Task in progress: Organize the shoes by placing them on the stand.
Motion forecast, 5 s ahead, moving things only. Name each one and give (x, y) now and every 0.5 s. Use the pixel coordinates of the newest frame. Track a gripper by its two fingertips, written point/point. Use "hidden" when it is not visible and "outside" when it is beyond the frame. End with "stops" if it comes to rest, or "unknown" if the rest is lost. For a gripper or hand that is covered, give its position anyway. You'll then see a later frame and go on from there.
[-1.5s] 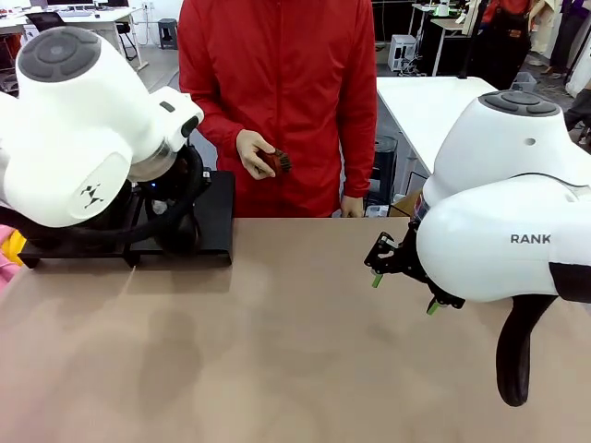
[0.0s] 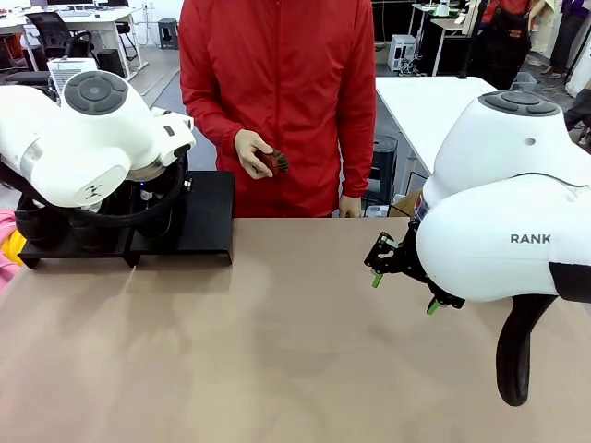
robot's left gripper: (172, 197)/(170, 196) (161, 199)/(159, 199) (160, 203)/(158, 203) (165, 204)/(156, 203) (169, 192)/(151, 190) (170, 191)/(152, 191) (171, 191)/(153, 190) (169, 105)/(148, 102) (218, 143)/(197, 144) (236, 192)/(215, 195) (228, 201)/(208, 204)
robot's right gripper: (428, 310)/(379, 284) (428, 310)/(379, 284) (428, 310)/(379, 284) (428, 310)/(379, 284) (428, 310)/(379, 284) (428, 310)/(379, 284) (428, 310)/(379, 284) (428, 310)/(379, 284) (428, 310)/(379, 284) (437, 305)/(388, 280) (458, 255)/(415, 247)

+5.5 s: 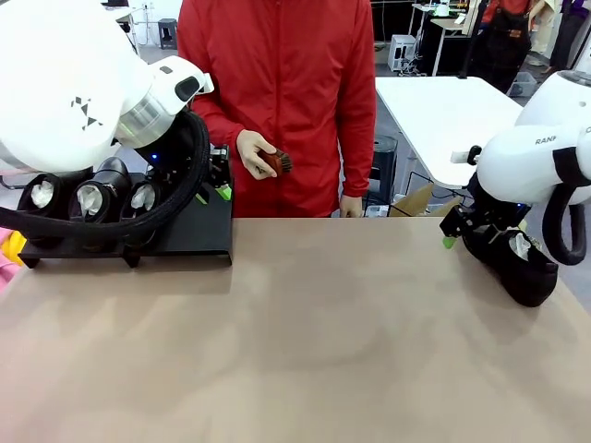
black leather shoe: (509, 261) (509, 261) (509, 261) (509, 261) (509, 261) (509, 261) (509, 261) (513, 258) (517, 238) (490, 235) (444, 253)
robot's right gripper: (484, 242)/(446, 246) (473, 246)/(436, 249) (497, 240)/(460, 248) (510, 245)/(474, 254) (516, 250)/(481, 260) (515, 262)/(481, 271) (514, 265)/(492, 271) (508, 264)/(503, 265) (509, 249)/(507, 249) (482, 231)/(479, 231) (404, 260)/(401, 259)

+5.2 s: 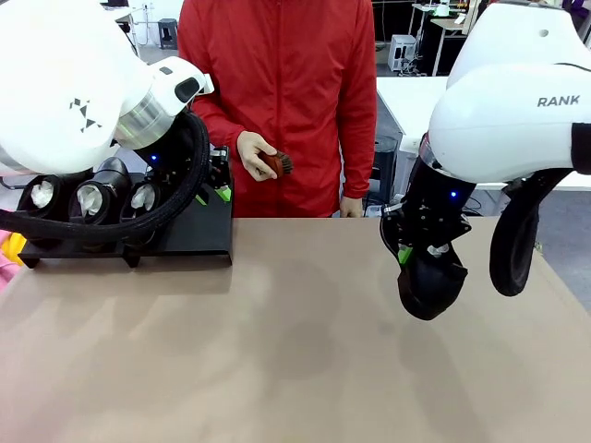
black leather shoe: (424, 261) (384, 288) (347, 312) (335, 321) (327, 327) stops
robot's left gripper: (228, 196)/(209, 198) (228, 196)/(209, 198) (228, 196)/(209, 198) (228, 196)/(209, 198) (228, 196)/(209, 198) (228, 196)/(209, 198) (228, 196)/(209, 198) (228, 196)/(209, 198) (243, 209)/(221, 212) (263, 267)/(238, 270) (303, 298)/(278, 300)
robot's right gripper: (407, 260)/(404, 259) (385, 274)/(382, 273) (331, 314)/(328, 313) (324, 321)/(320, 320) (334, 320)/(307, 315) (353, 300)/(303, 288) (351, 309)/(301, 298) (352, 307)/(302, 295) (421, 238)/(373, 218) (485, 253)/(439, 229) (468, 242)/(422, 219)

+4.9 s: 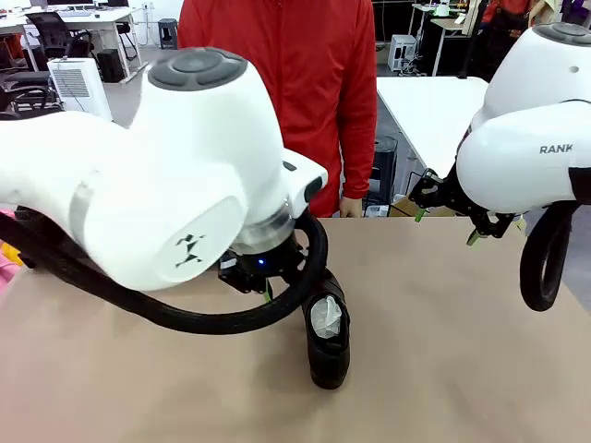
black leather shoe: (326, 327) (326, 327) (326, 327) (326, 327) (326, 327) (328, 326) (315, 280) (251, 210) (207, 192) (201, 195) (197, 200)
robot's left gripper: (297, 292)/(272, 294) (318, 319)/(294, 320) (330, 325)/(307, 326) (328, 324)/(306, 325) (321, 335)/(303, 336) (311, 337)/(309, 337) (316, 306)/(313, 306) (222, 208)/(220, 208) (193, 199)/(191, 199) (186, 207)/(184, 207) (182, 204)/(180, 204)

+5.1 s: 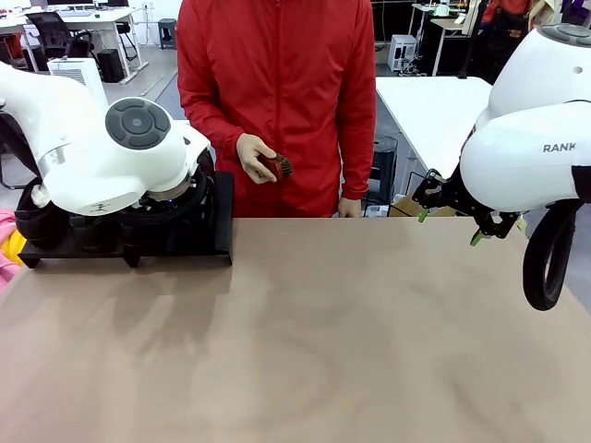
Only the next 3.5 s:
robot's left gripper: (182, 205)/(180, 205) (184, 208)/(179, 208) (187, 200)/(173, 202) (187, 184)/(172, 186) (184, 174)/(168, 177) (182, 182)/(166, 186) stops

